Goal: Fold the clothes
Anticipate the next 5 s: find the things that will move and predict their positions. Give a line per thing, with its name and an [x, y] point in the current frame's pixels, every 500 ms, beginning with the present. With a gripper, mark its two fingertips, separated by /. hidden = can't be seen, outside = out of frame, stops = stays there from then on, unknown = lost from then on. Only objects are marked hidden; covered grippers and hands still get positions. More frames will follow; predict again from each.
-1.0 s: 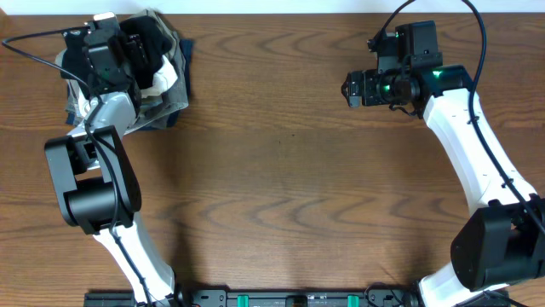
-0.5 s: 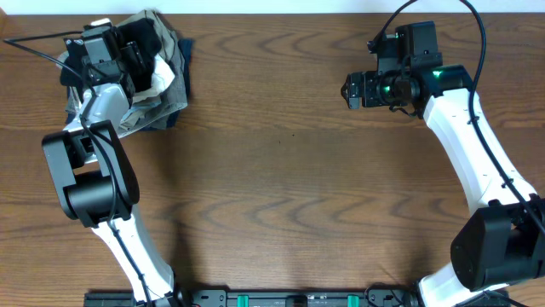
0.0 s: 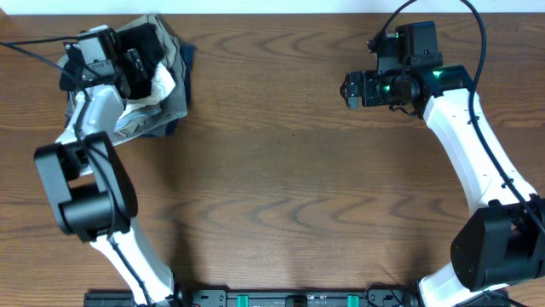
robot's left gripper: [97, 74]/[132, 64] [59, 53]/[105, 38] [62, 56]/[107, 41] [62, 56]/[107, 42] [62, 56]/[107, 42] [62, 56]/[107, 42] [62, 56]/[107, 41] [62, 56]/[107, 42] [62, 56]/[107, 42] [62, 56]/[107, 42] [65, 71]/[111, 57]
robot's right gripper: [342, 89]/[381, 86] [341, 62]/[381, 56] [363, 40]/[412, 26] [364, 73]/[412, 62] [369, 89]/[417, 72] [371, 158]/[417, 142] [376, 174]/[422, 160] [380, 178]/[427, 166] stops

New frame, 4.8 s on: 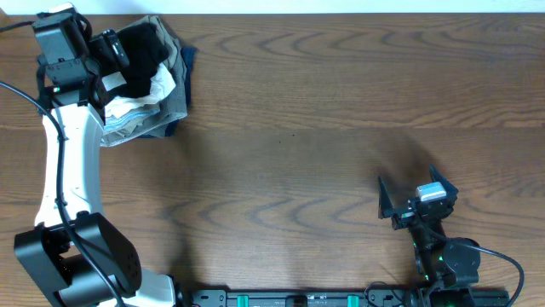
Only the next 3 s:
robot's left gripper: [63, 57]/[108, 42] [60, 73]/[111, 57] [119, 131]/[165, 124] [132, 167]/[177, 162] [139, 174]/[184, 170] [145, 173]/[189, 171] [145, 173]/[189, 171]

